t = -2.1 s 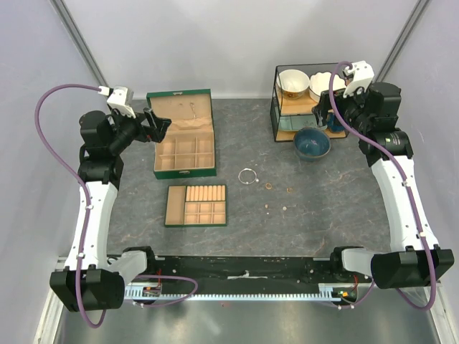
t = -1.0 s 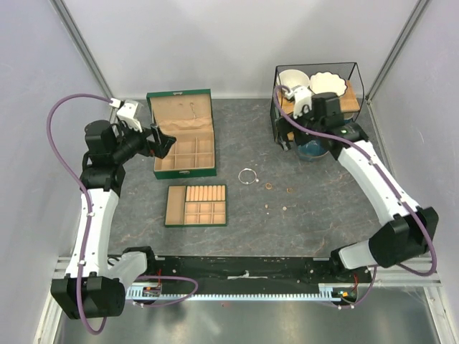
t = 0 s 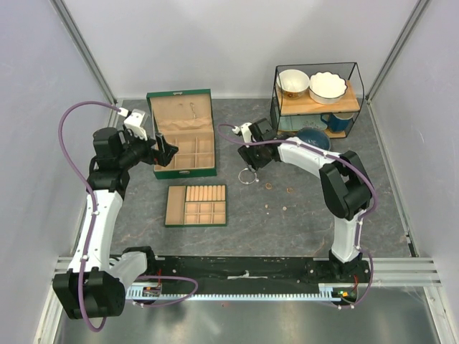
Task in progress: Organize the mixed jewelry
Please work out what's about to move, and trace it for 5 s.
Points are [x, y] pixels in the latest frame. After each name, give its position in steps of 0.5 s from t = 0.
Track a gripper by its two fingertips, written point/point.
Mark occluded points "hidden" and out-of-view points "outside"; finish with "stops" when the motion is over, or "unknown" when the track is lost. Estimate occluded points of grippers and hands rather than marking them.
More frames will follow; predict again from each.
silver bangle bracelet: [247, 176] [247, 176] [247, 176] [244, 173] [235, 151] [229, 143] [225, 147] [217, 144] [201, 138] [186, 138] [183, 141]
robot's left gripper: [156, 141]/[176, 147] [156, 141]/[177, 148] [157, 142]/[177, 149] [171, 150]/[187, 159] [204, 152]/[215, 161] [212, 144]/[221, 147] [219, 143]/[221, 144] [218, 142]/[218, 142] [197, 135]/[197, 135] [179, 137]/[179, 137] [178, 139]/[178, 139]
robot's right gripper: [250, 169]/[259, 162] [249, 173]/[256, 167] [251, 173]/[254, 171] [251, 169]/[251, 169] [239, 141]/[239, 141] [235, 136]/[235, 136] [230, 141]/[230, 141] [226, 148]/[237, 138] [229, 144]/[244, 130] [231, 147]/[247, 134] [232, 148]/[247, 134]

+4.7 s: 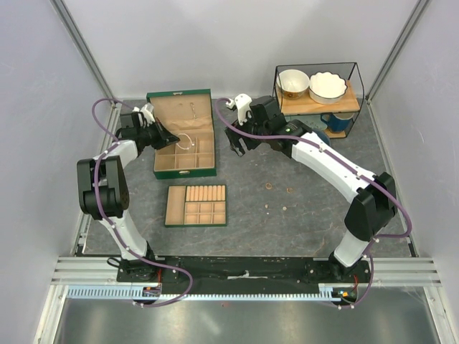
robot's left gripper: [179, 139]/[179, 139] [177, 139]/[177, 139] [179, 143]/[179, 143] [182, 140]/[182, 140] [180, 145]/[184, 142] [178, 148]/[183, 145] [170, 143]/[179, 139] [177, 139]/[186, 138] [180, 142]/[189, 141] stops
robot's right gripper: [232, 147]/[247, 134] [231, 148]/[247, 135] [231, 149]/[246, 136] [231, 149]/[246, 136] [231, 151]/[246, 138] [231, 153]/[245, 140] [232, 155]/[246, 141] [241, 166]/[255, 152] stops

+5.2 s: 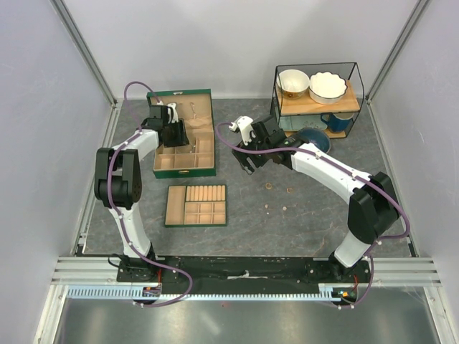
robot's left gripper: [180, 144]/[189, 143] [178, 144]/[188, 143] [179, 145]/[189, 144] [179, 143]/[188, 143] [173, 132]/[190, 133] [188, 142]/[204, 153] [194, 150]/[208, 163] [193, 154]/[207, 167] stops
robot's right gripper: [243, 167]/[256, 153] [243, 168]/[257, 154] [243, 168]/[257, 154] [245, 170]/[258, 155] [254, 175]/[269, 159] [272, 176]/[284, 162] [274, 185]/[280, 176] [270, 188]/[275, 181] [268, 184]/[272, 178] stops

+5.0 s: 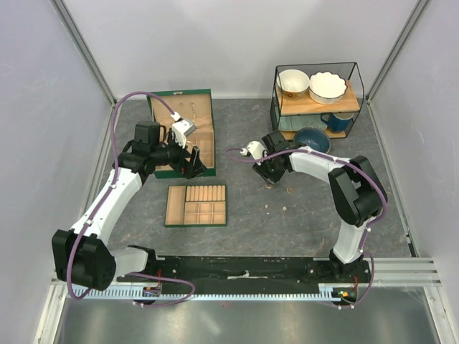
gold ring: [269, 186] [269, 186] [269, 186] [267, 186] [262, 181] [249, 162] [233, 141] [231, 134] [233, 138] stops
robot's left gripper: [191, 155]/[206, 168] [191, 156]/[206, 168] [191, 155]/[205, 168] [190, 157]/[205, 170] [188, 158]/[204, 171] [202, 154]/[216, 161] [219, 147]/[231, 151] [222, 138]/[230, 140] [224, 138]/[231, 139] [227, 138]/[232, 139] [229, 137]/[232, 138]
robot's right gripper: [267, 183]/[270, 178] [268, 184]/[271, 179] [266, 185]/[269, 179] [266, 184]/[267, 183] [265, 183]/[265, 183] [249, 153]/[249, 153] [236, 138]/[236, 138] [234, 133]/[234, 133] [235, 136]/[235, 136] stops

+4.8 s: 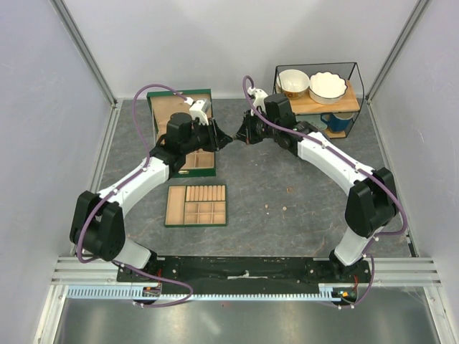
gold ring: [235, 138] [235, 139] [235, 139] [235, 139] [234, 140] [232, 140] [234, 144] [235, 147] stops
robot's left gripper: [228, 138]/[232, 138] [230, 136]/[232, 136] [231, 136]/[233, 136] [231, 138]/[233, 138] [232, 139]/[232, 139] [231, 140]/[231, 140] [234, 143]/[234, 143] [234, 145]/[234, 145] stops
robot's right gripper: [235, 137]/[235, 137] [235, 138]/[235, 138] [235, 138]/[235, 138] [235, 138]/[235, 138] [235, 139]/[237, 138] [241, 136]/[249, 132] [236, 151]/[239, 146] [235, 151]/[238, 147] [236, 148]/[238, 145] stops

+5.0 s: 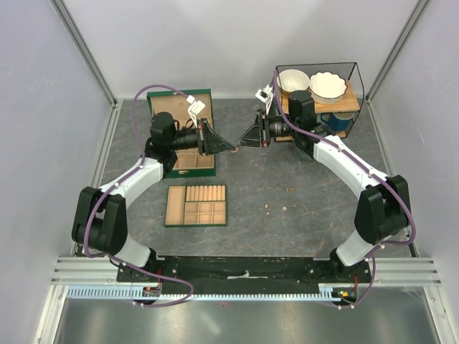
gold ring: [235, 149] [235, 149] [235, 149] [236, 150] [230, 161] [221, 176] [220, 185] [217, 190] stops
robot's left gripper: [234, 147]/[234, 147] [234, 147]/[234, 147] [235, 146]/[235, 146] [234, 144]/[235, 147] [196, 124]/[205, 125] [154, 120]/[172, 117] [146, 120]/[165, 118] [145, 123]/[164, 121] [145, 126]/[164, 123] stops
robot's right gripper: [236, 145]/[237, 143] [236, 146]/[237, 145] [236, 146]/[236, 146] [237, 147]/[237, 147] [229, 160]/[229, 160] [225, 180]/[225, 180] [221, 181]/[221, 181] [217, 187]/[217, 187] stops

